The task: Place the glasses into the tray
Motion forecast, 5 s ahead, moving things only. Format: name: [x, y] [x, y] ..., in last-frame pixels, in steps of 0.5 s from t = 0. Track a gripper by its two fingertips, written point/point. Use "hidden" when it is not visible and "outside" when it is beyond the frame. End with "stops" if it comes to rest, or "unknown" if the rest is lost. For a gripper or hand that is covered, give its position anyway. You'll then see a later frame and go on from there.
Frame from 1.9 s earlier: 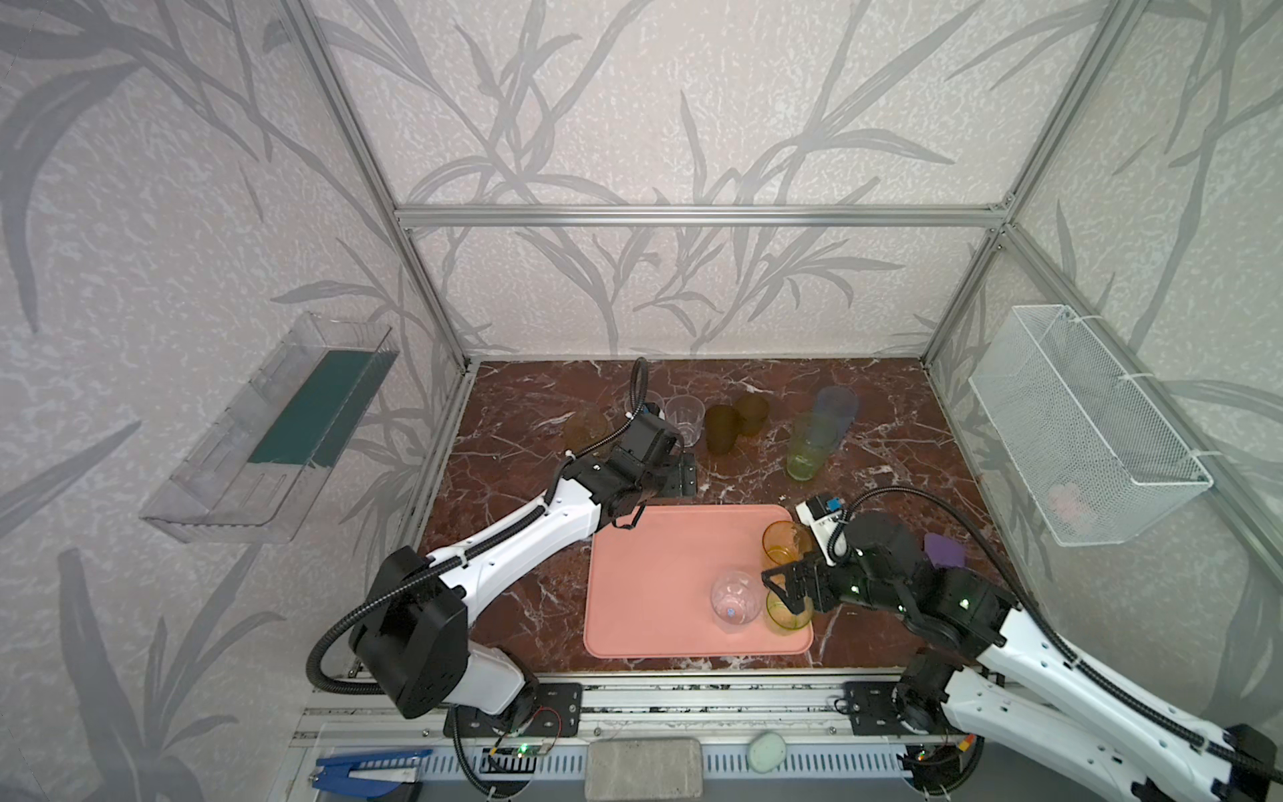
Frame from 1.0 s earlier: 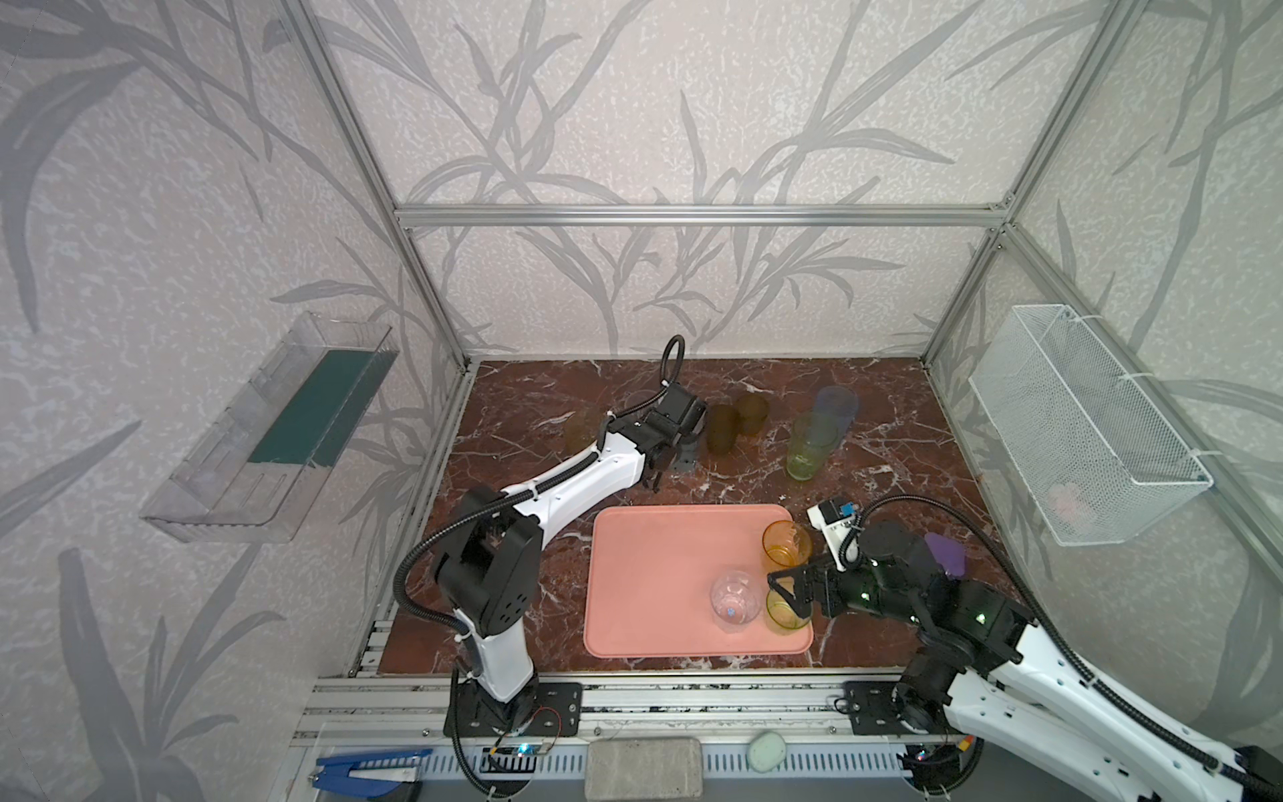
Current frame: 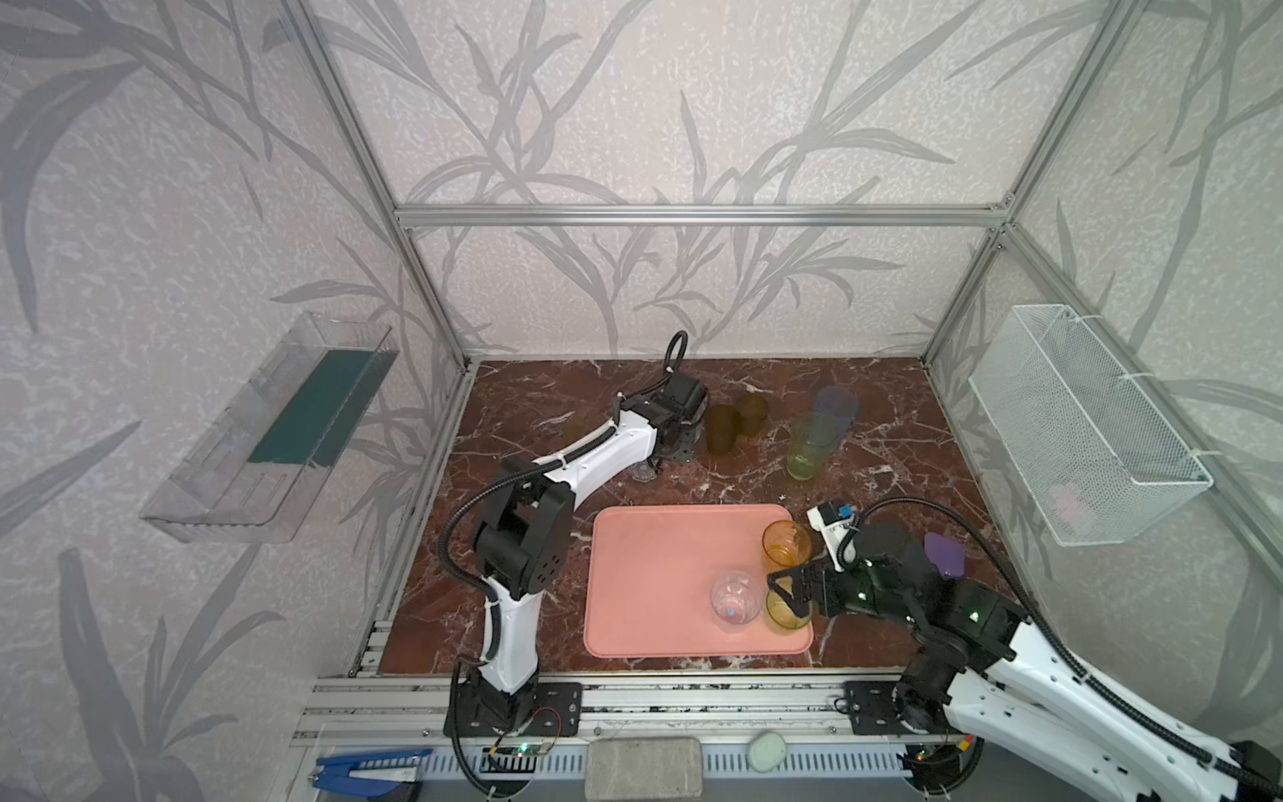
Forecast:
clear glass: [645, 465] [645, 465] [647, 465] [649, 468] [652, 476] [653, 485] [664, 501] [680, 518] [694, 531] [710, 541] [722, 547]
robot's left gripper: [660, 444]/[677, 446] [664, 447]/[672, 448] [666, 447]/[669, 448] [668, 447]/[670, 447] [666, 454]/[668, 454] [660, 460]/[661, 460] [667, 485]/[669, 485] [692, 506]/[693, 506] [703, 515]/[705, 515] [719, 530]/[720, 530] [734, 538]/[736, 539]

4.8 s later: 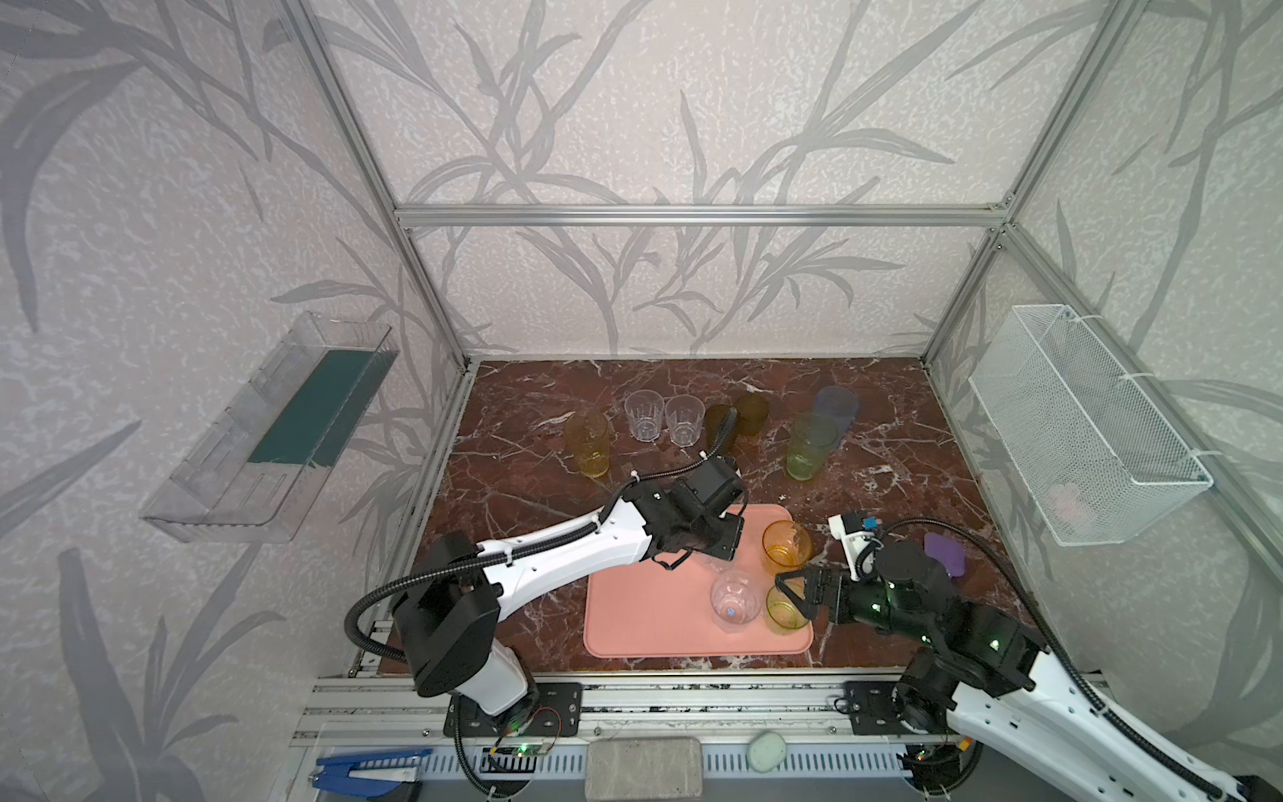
robot's left gripper: [727, 535]/[729, 536] [740, 542]/[742, 542] [745, 547]/[747, 547] [751, 549]/[752, 550] [756, 553]/[758, 554] [746, 549]/[766, 556] [719, 535]/[770, 554] [696, 527]/[747, 545] [654, 523]/[705, 532] [628, 506]/[679, 509] [597, 488]/[650, 488]
robot's right gripper: [775, 581]/[811, 581] [775, 581]/[811, 580] [776, 579]/[813, 579] [777, 580]/[814, 580] [778, 580]/[815, 580] [778, 580]/[815, 580] [776, 577]/[814, 578] [768, 565]/[809, 566] [750, 521]/[795, 523] [721, 453]/[758, 460] [716, 417]/[742, 423]

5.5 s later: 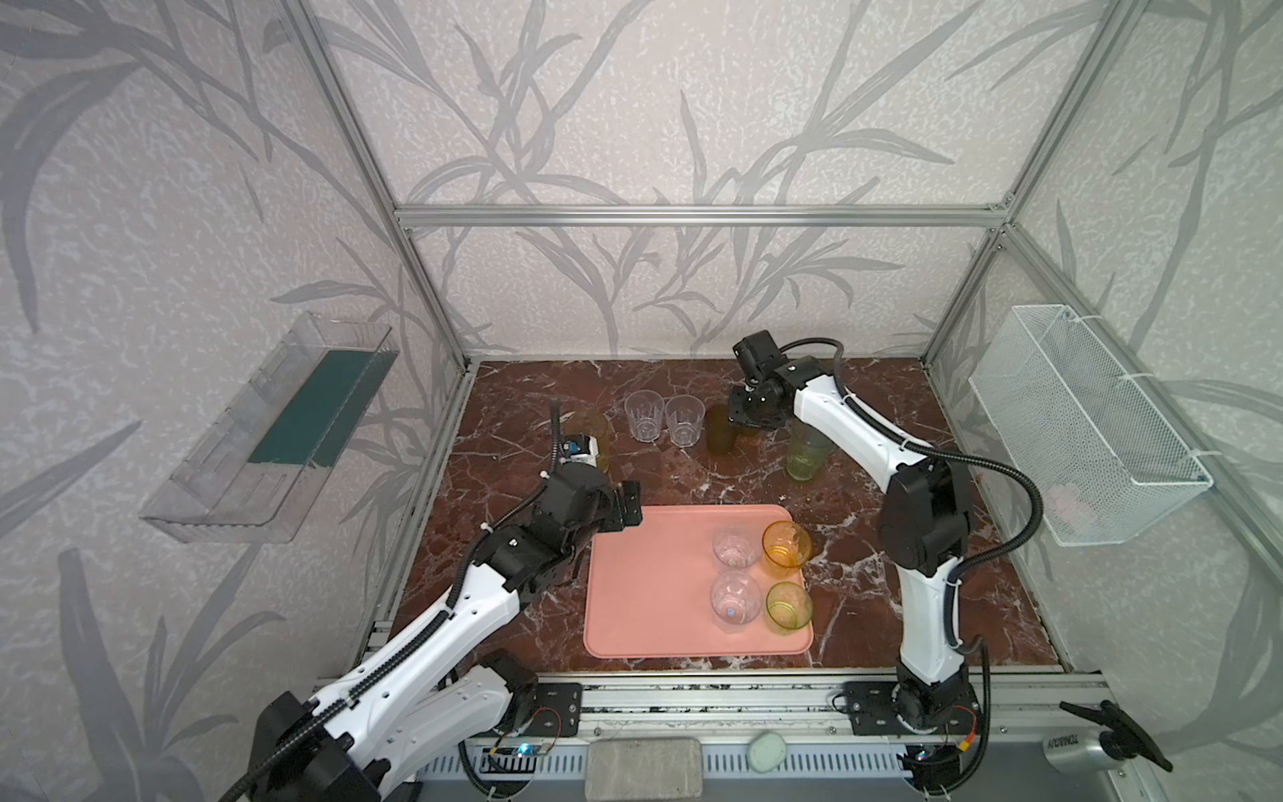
brown glass: [720, 427] [720, 427] [720, 427] [718, 431] [715, 440] [712, 449] [712, 453] [705, 461] [708, 475] [698, 499] [694, 525]
robot's right gripper: [731, 416]/[752, 419] [732, 419]/[750, 422] [730, 420]/[746, 422] [735, 425]/[742, 426] [738, 432]/[741, 432] [733, 447]/[735, 447] [730, 449]/[733, 449] [725, 457]/[728, 457] [726, 471]/[729, 470] [721, 490]/[724, 489] [718, 514]/[721, 513]

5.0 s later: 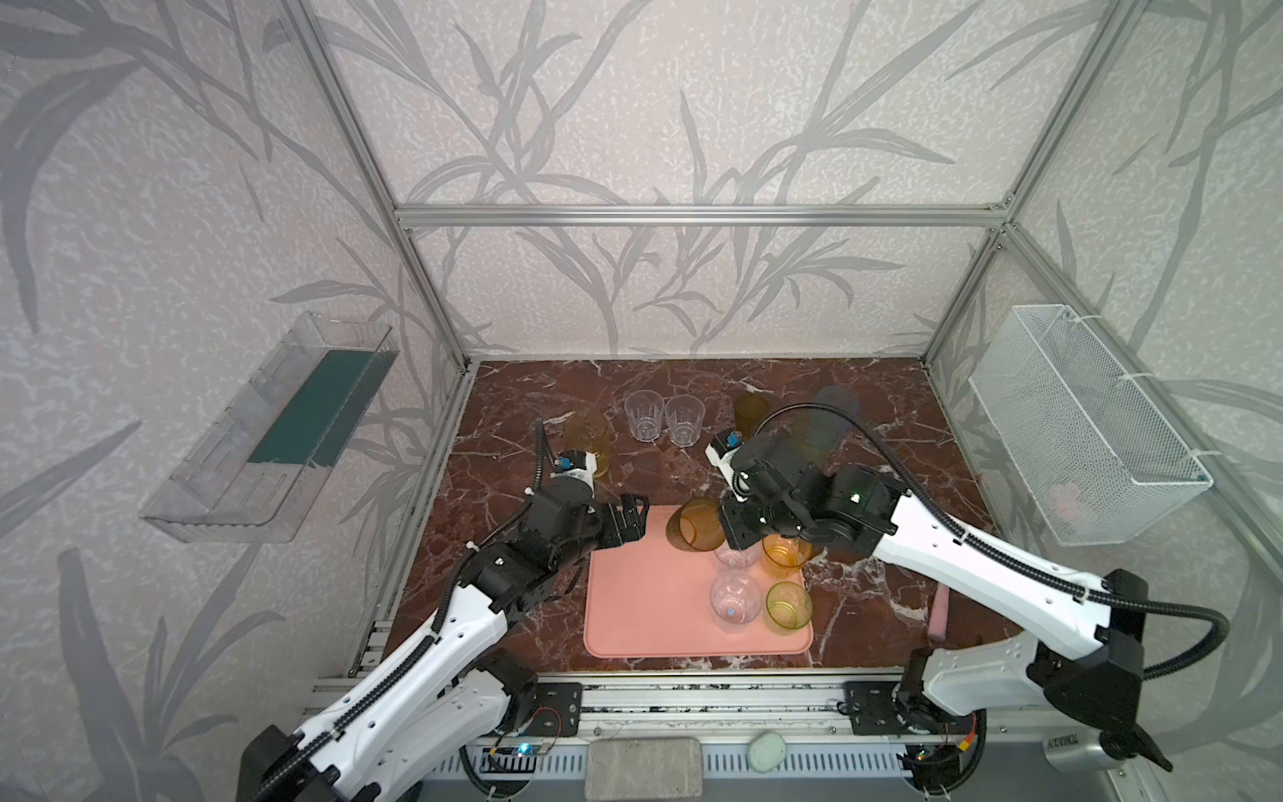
brown glass: [694, 525] [690, 553] [684, 575] [680, 593] [678, 607] stops
robot's right gripper: [718, 514]/[720, 513] [710, 541]/[713, 539] [701, 562]/[704, 560] [696, 582]/[699, 580] [693, 597]/[695, 595] [697, 600]/[699, 597] [691, 603]/[704, 590] [672, 592]/[705, 563] [677, 507]/[718, 484] [710, 437]/[760, 423] [717, 411]/[764, 401]

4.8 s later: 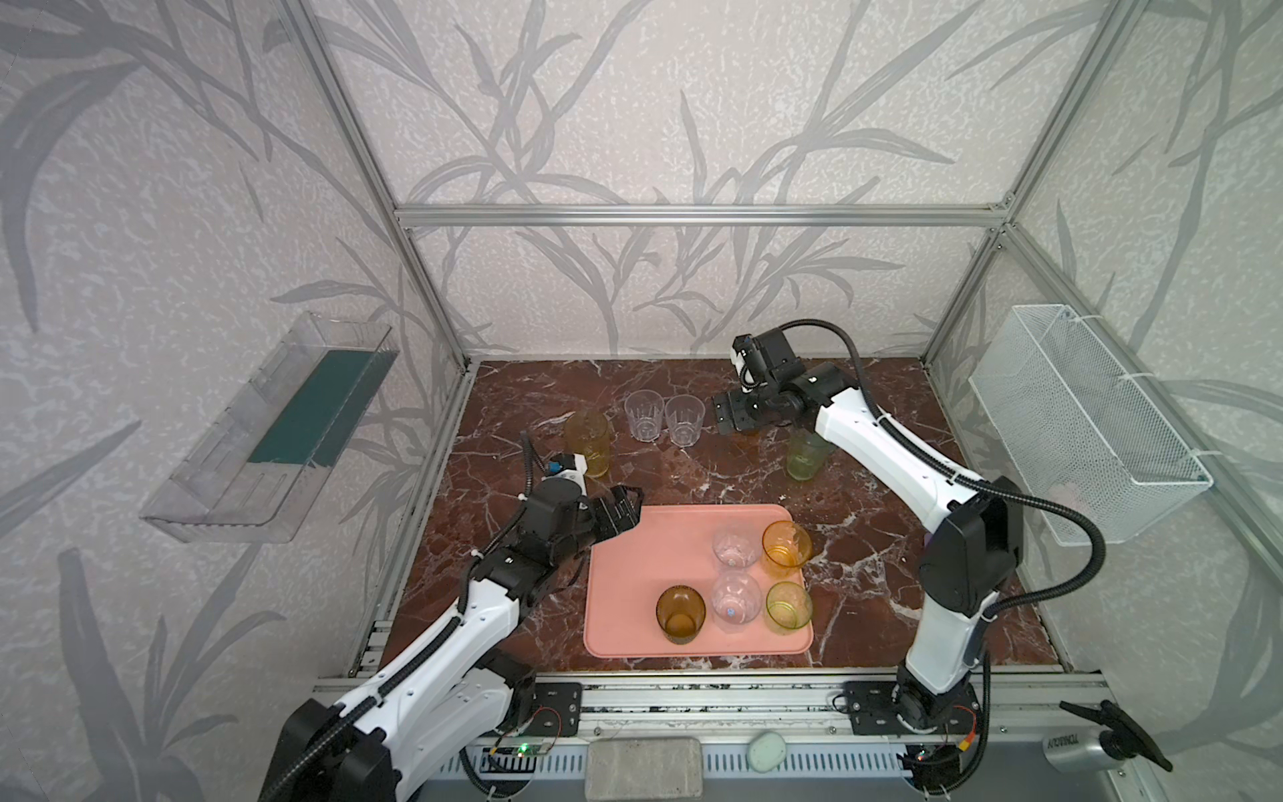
brown glass: [750, 413] [750, 413] [750, 413] [750, 413] [750, 414] [750, 417] [752, 421] [750, 421] [751, 422] [749, 440] [725, 478]
robot's right gripper: [714, 415]/[763, 403] [716, 403]/[761, 396] [725, 414]/[752, 409] [729, 409]/[748, 406] [732, 415]/[746, 413] [734, 417]/[743, 416] [737, 414]/[740, 414] [736, 419]/[738, 419] [739, 417]/[741, 417] [729, 439]/[731, 438] [703, 475]/[706, 474]

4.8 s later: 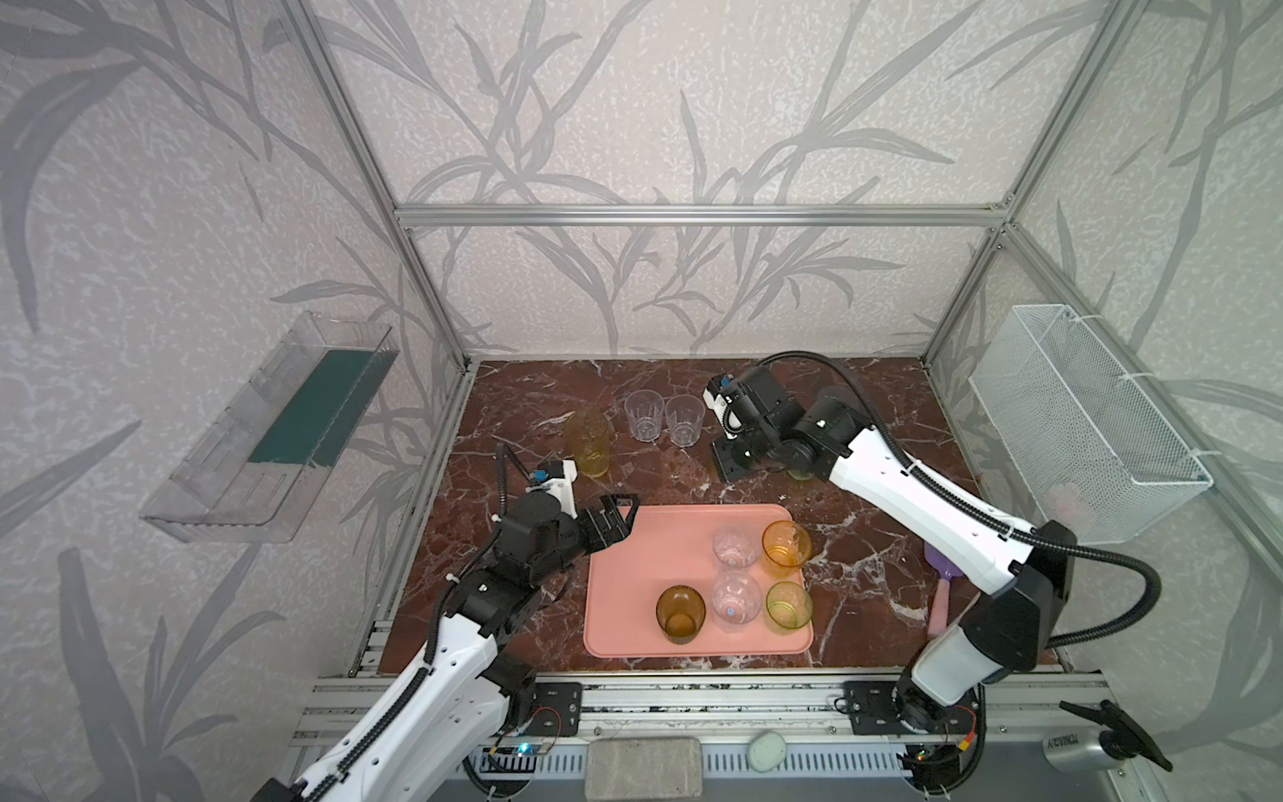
brown glass: [738, 459] [706, 507] [688, 535] [687, 544] [686, 552] stops
robot's left gripper: [601, 513]/[638, 499] [600, 524]/[637, 509] [592, 533]/[630, 517] [586, 538]/[625, 524] [580, 542]/[619, 527] [580, 542]/[619, 527] [579, 544]/[618, 529] [580, 540]/[621, 525] [597, 519]/[639, 501] [631, 481]/[675, 466] [669, 436]/[715, 425]
robot's right gripper: [716, 458]/[719, 457] [688, 504]/[690, 502] [673, 534]/[675, 532] [671, 544]/[674, 543] [667, 556]/[669, 554] [669, 564]/[675, 561] [643, 573]/[676, 555] [655, 560]/[704, 534] [708, 545]/[753, 526] [737, 536]/[778, 524] [751, 526]/[789, 520]

